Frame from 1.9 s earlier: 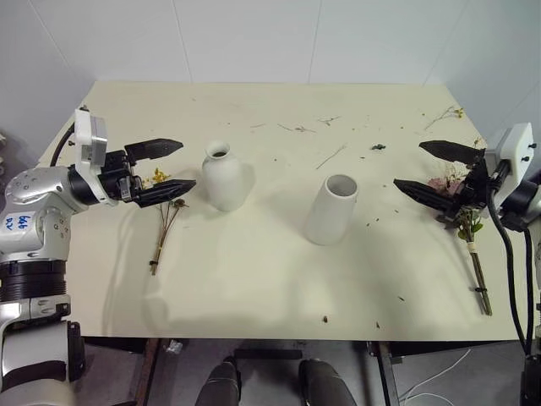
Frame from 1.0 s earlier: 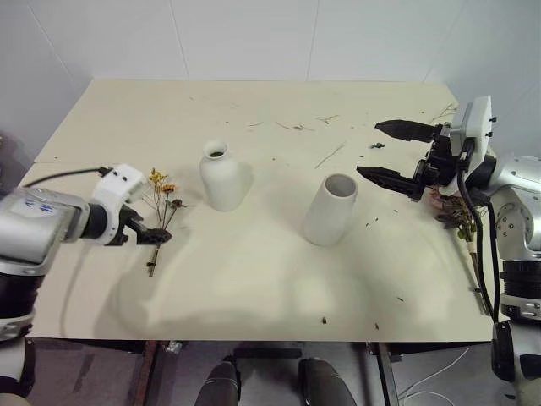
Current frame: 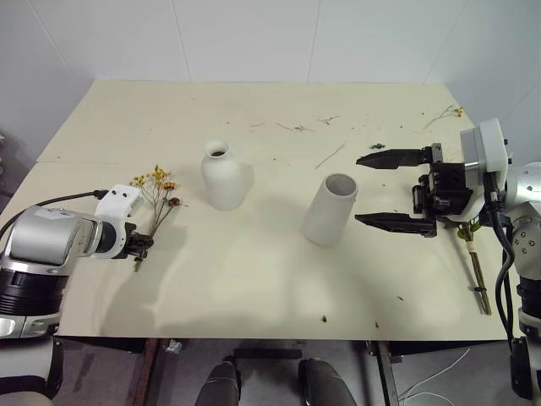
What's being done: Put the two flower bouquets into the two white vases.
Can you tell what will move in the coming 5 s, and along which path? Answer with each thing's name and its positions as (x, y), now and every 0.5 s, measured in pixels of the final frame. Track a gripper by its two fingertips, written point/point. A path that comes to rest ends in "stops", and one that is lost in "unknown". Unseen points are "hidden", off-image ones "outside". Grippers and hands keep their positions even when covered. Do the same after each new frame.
yellow dried flower bouquet: (156, 211) (125, 100) (168, 49) (200, 51) (195, 63) (216, 115) (223, 121) (209, 120) stops
pink rose bouquet: (465, 216) (465, 216) (465, 216) (465, 216) (465, 216) (465, 216) (465, 216) (459, 210) (459, 210) (458, 210) (453, 138)
left gripper: (149, 241)/(154, 243) (140, 145)/(145, 146) (184, 93)/(191, 94) (213, 92)/(220, 94) (211, 115)/(216, 118) (211, 135)/(228, 146) (171, 139)/(193, 174) (201, 162)/(215, 204) (195, 168)/(212, 208) (199, 160)/(214, 204) (209, 149)/(223, 192)
right gripper: (355, 162)/(354, 217) (359, 151)/(353, 202) (362, 141)/(350, 190) (367, 139)/(350, 187) (370, 140)/(351, 186) (371, 140)/(352, 186) (473, 135)/(440, 157) (504, 195)/(491, 198) (456, 216)/(443, 221) (448, 235)/(442, 238) (441, 186)/(437, 189)

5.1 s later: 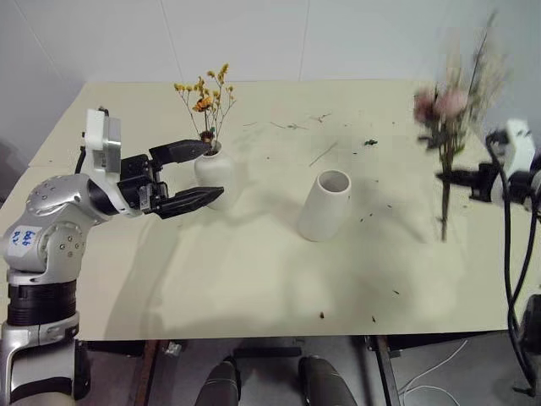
pink rose bouquet: (452, 120) (436, 30) (409, 47) (377, 102) (337, 117) stops
left gripper: (211, 146)/(225, 189) (216, 134)/(227, 173) (213, 135)/(225, 173) (205, 134)/(221, 172) (204, 136)/(220, 171) (188, 147)/(202, 183) (185, 148)/(200, 184) (189, 149)/(205, 184) stops
right gripper: (440, 173)/(435, 176) (405, 63)/(396, 69) (372, 101)/(363, 107) (365, 135)/(336, 149) (387, 147)/(364, 179) (416, 164)/(396, 202) (420, 165)/(399, 205) (419, 162)/(398, 201) (420, 162)/(398, 200) (420, 156)/(397, 195) (417, 158)/(394, 197)

